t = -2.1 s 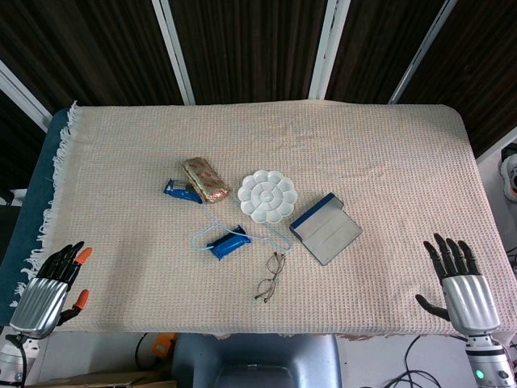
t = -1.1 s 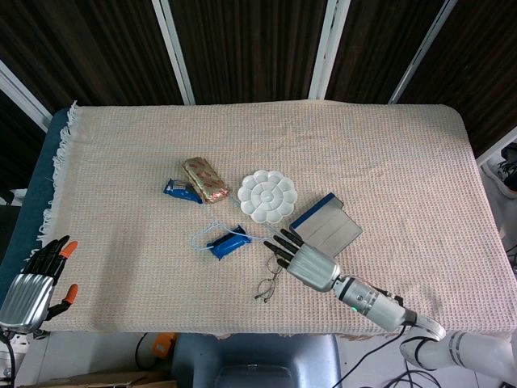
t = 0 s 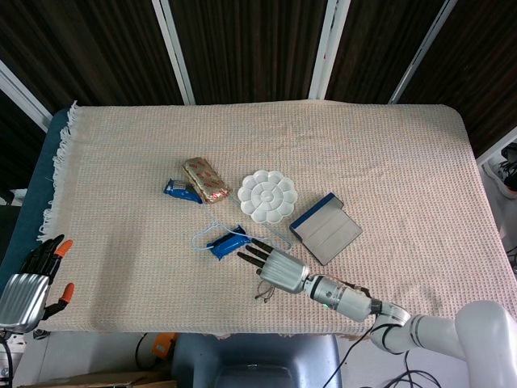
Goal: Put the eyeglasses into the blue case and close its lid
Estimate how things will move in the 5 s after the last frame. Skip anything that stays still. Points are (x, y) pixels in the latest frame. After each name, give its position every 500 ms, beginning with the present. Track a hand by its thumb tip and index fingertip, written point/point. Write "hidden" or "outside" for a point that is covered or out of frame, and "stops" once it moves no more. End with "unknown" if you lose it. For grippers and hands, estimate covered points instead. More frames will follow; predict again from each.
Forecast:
thin-framed eyeglasses: (271, 277) (271, 277) (272, 277) (280, 272) (305, 258) (327, 239) (330, 227) (329, 226) (332, 231) stops
left robot hand: (71, 284)/(71, 241) (71, 284)/(71, 241) (71, 283)/(70, 240) (72, 283)/(72, 241) (74, 284)/(75, 241) (77, 283)/(78, 240) (78, 283)/(79, 240) (78, 284)/(79, 241) (78, 285)/(80, 242) stops
right robot hand: (258, 272)/(238, 254) (257, 269)/(254, 264) (258, 271)/(258, 268) (268, 267)/(268, 264) (293, 254)/(294, 251) (316, 236)/(316, 232) (319, 226)/(318, 221) (317, 226)/(315, 221) (317, 231)/(314, 225) (325, 232)/(321, 226) (351, 250)/(334, 222)

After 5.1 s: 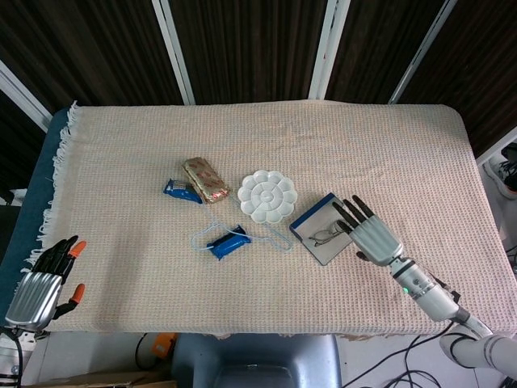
thin-framed eyeglasses: (330, 234) (330, 234) (330, 234) (330, 234) (318, 226) (312, 220) stops
right robot hand: (357, 254)/(337, 221) (342, 230)/(321, 192) (343, 235)/(321, 198) (335, 234)/(314, 197) (319, 225)/(297, 189) (309, 219)/(286, 184) (318, 229)/(295, 195) (338, 252)/(320, 223) (342, 255)/(330, 232) (340, 248)/(329, 227) (341, 246)/(329, 226)

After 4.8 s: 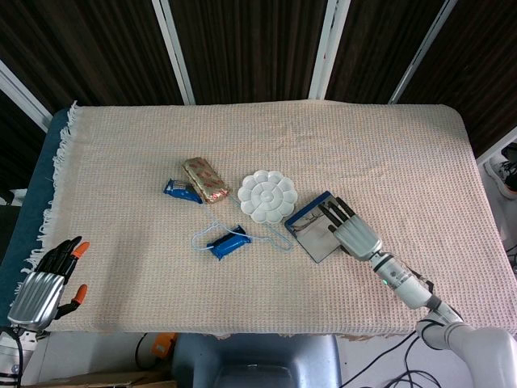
thin-framed eyeglasses: (310, 219) (310, 218) (309, 217) (306, 215) (303, 212) (302, 212) (304, 212) (315, 220) (330, 236) (333, 236) (335, 233)
blue glasses case with grey lining: (321, 227) (320, 226) (319, 225) (316, 221) (312, 218) (310, 214) (311, 214) (321, 224) (335, 239) (336, 237) (338, 233)
left robot hand: (85, 285)/(88, 242) (81, 282)/(83, 239) (77, 279)/(78, 237) (75, 278)/(75, 236) (75, 278)/(76, 236) (76, 279)/(77, 237) stops
right robot hand: (341, 247)/(329, 226) (341, 245)/(330, 225) (339, 243)/(329, 223) (337, 239)/(327, 220) (331, 234)/(322, 216) (324, 230)/(315, 213) (324, 232)/(314, 217) (332, 242)/(322, 227) (343, 256)/(337, 244) (341, 251)/(336, 240) (340, 242)/(337, 229)

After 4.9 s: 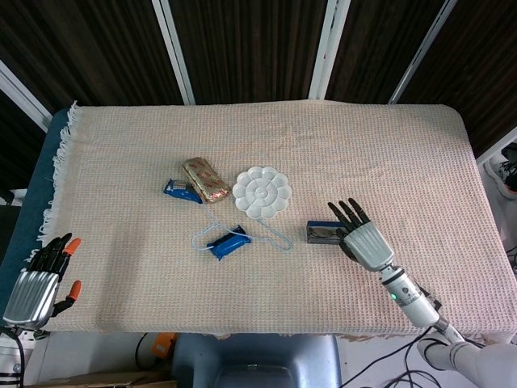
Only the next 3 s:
blue glasses case with grey lining: (338, 234) (339, 229) (343, 227) (345, 224) stops
right robot hand: (340, 243)/(337, 231) (341, 234)/(339, 221) (349, 228)/(345, 213) (354, 227)/(347, 202) (362, 229)/(356, 193) (391, 251)/(396, 204) (424, 280)/(443, 226)

